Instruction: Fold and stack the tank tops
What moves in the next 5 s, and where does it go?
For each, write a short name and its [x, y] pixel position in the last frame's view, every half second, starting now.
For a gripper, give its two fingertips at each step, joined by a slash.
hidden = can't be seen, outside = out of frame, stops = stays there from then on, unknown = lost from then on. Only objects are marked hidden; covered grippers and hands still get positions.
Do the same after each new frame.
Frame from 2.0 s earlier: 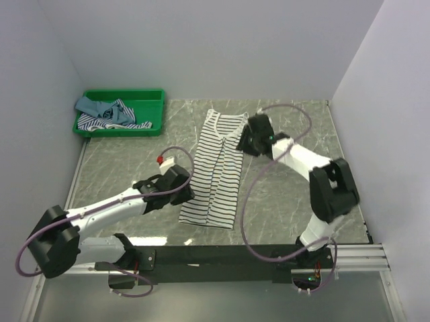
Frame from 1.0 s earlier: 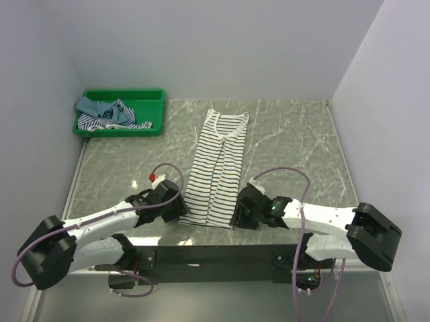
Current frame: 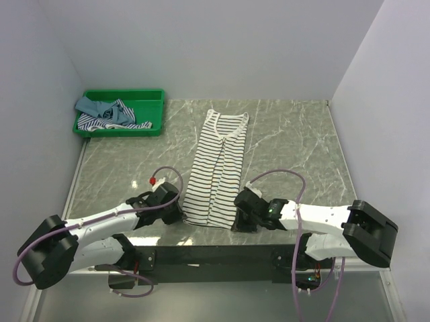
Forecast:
white tank top with black stripes: [216, 171] [216, 178] [216, 167] [216, 159] [216, 157] [216, 157] [216, 157] [216, 158] [214, 164] [214, 170] [212, 168]
robot's left gripper: [186, 217]/[186, 217] [188, 232]/[188, 232] [195, 186]/[195, 186] [197, 152]/[198, 151] [185, 155]/[197, 147] [180, 191]/[192, 182] [186, 190]/[193, 184] [191, 186]/[194, 184] [194, 201]/[194, 201] [187, 212]/[187, 212] [185, 164]/[185, 164]
robot's right gripper: [232, 229]/[232, 229] [238, 235]/[238, 235] [236, 195]/[236, 195] [235, 154]/[235, 154] [237, 157]/[249, 161] [238, 183]/[248, 187] [237, 189]/[245, 193] [238, 188]/[240, 190] [240, 199]/[240, 199] [241, 213]/[241, 213] [240, 165]/[240, 165]

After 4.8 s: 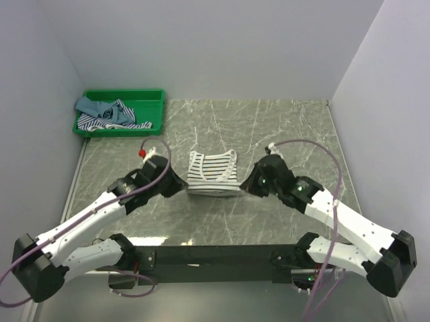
white tank top with black stripes: [214, 174] [210, 160] [209, 157] [209, 157] [211, 158] [213, 158] [225, 164] [251, 173] [275, 175] [293, 177] [307, 177]
robot's left gripper: [187, 184]/[187, 184] [182, 139]/[193, 129] [175, 146]/[184, 139] [182, 165]/[189, 160] [187, 170]/[193, 167] [189, 172]/[195, 168] [190, 172]/[200, 166] [189, 174]/[199, 169] [188, 179]/[198, 175] [186, 183]/[196, 179] [181, 183]/[191, 179]
robot's right gripper: [241, 186]/[241, 186] [232, 135]/[240, 138] [237, 151]/[249, 155] [229, 162]/[241, 165] [227, 158]/[238, 160] [232, 160]/[233, 160] [246, 167]/[246, 167] [272, 177]/[272, 177] [294, 178]/[294, 178] [317, 179]/[317, 179] [331, 181]/[331, 181]

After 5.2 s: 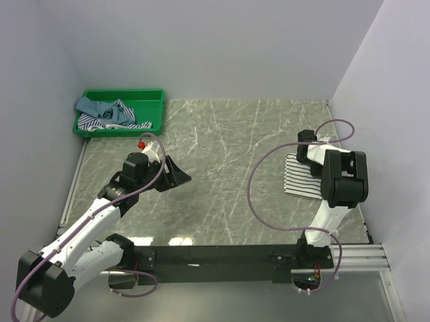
plain blue tank top: [105, 111] [105, 111] [105, 111] [105, 111] [105, 111] [105, 111] [105, 110] [145, 117] [198, 126] [195, 153] [183, 160]
robot's left gripper: [179, 181]/[190, 178] [179, 181]/[190, 177] [178, 180]/[189, 175] [171, 176]/[181, 170] [127, 115]/[138, 102] [112, 116]/[123, 105] [117, 112]/[117, 112] [111, 46]/[111, 46] [162, 25]/[162, 25] [193, 110]/[203, 104] [149, 118]/[159, 108]
robot's right gripper: [333, 180]/[333, 180] [337, 176]/[339, 176] [334, 171]/[349, 171] [278, 135]/[296, 138] [231, 157]/[250, 157] [215, 166]/[233, 165] [216, 172]/[233, 171] [213, 155]/[230, 154] [236, 129]/[256, 131] [237, 152]/[255, 154] [198, 204]/[209, 199]

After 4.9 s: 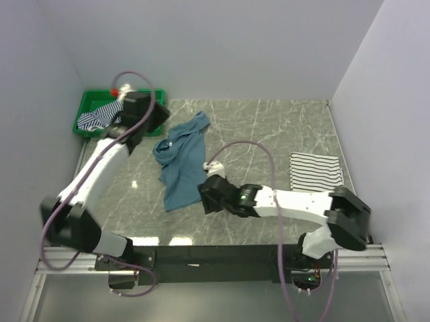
plain blue tank top: [183, 160] [183, 160] [183, 160] [188, 159] [202, 161] [209, 165] [209, 165] [208, 164] [207, 160] [206, 149] [207, 136]
robot's left gripper: [158, 121]/[168, 112] [127, 124]/[135, 113] [128, 129]/[136, 120] [139, 146]/[146, 138] [166, 173]/[172, 168] [170, 179]/[176, 175] [173, 185]/[181, 180] [177, 184]/[180, 183] [171, 156]/[171, 156] [129, 85]/[129, 85] [139, 76]/[139, 76]
robot's right gripper: [203, 203]/[217, 198] [167, 206]/[173, 202] [164, 211]/[170, 207] [192, 188]/[192, 188] [251, 182]/[251, 182] [259, 183]/[259, 183] [259, 182]/[259, 182] [259, 182]/[259, 182] [258, 172]/[258, 172] [279, 109]/[279, 109] [273, 85]/[273, 85]

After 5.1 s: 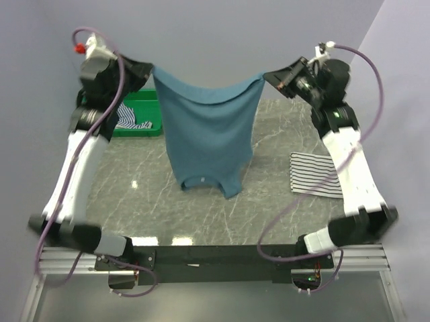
plain blue tank top: [208, 131] [214, 72] [217, 124] [219, 158] [220, 166] [220, 166] [220, 166] [220, 166] [220, 166] [221, 169] [222, 171]
robot's left gripper: [151, 64]/[151, 64] [149, 47]/[149, 47] [169, 170]/[169, 170] [168, 191]/[168, 191] [163, 210]/[169, 202] [158, 173]/[165, 165] [139, 134]/[145, 127] [143, 137]/[147, 130] [146, 141]/[150, 135] [156, 153]/[161, 146] [169, 166]/[175, 160]
robot's right gripper: [265, 75]/[265, 75] [272, 59]/[272, 59] [263, 180]/[263, 180] [267, 198]/[267, 198] [270, 205]/[275, 209] [237, 194]/[245, 196] [170, 199]/[175, 198] [169, 205]/[174, 203] [169, 211]/[176, 209] [178, 217]/[178, 217] [188, 226]/[188, 226]

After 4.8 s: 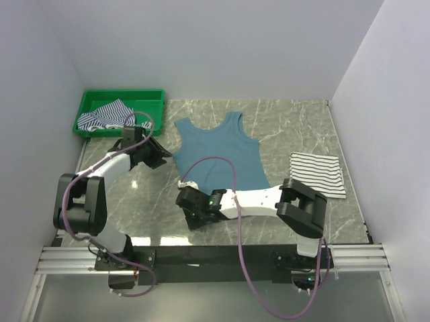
plain blue tank top: [222, 170] [221, 171] [218, 171] [214, 171] [220, 171] [223, 173] [224, 174] [224, 174] [223, 174] [219, 176] [216, 177]
robot's left gripper: [166, 161]/[171, 155] [170, 162]/[175, 157] [170, 156]/[170, 156] [168, 146]/[168, 146] [192, 140]/[192, 140] [203, 148]/[203, 148] [199, 149]/[207, 147] [188, 135]/[190, 134] [190, 142]/[191, 142] [191, 137]/[193, 136] [188, 119]/[200, 114]
robot's right gripper: [190, 226]/[190, 226] [187, 226]/[187, 226] [180, 224]/[180, 224] [179, 216]/[179, 216] [203, 211]/[203, 211] [217, 223]/[217, 223] [219, 221]/[223, 221] [211, 201]/[216, 201] [203, 216]/[206, 215] [176, 218]/[179, 217] [194, 178]/[201, 177]

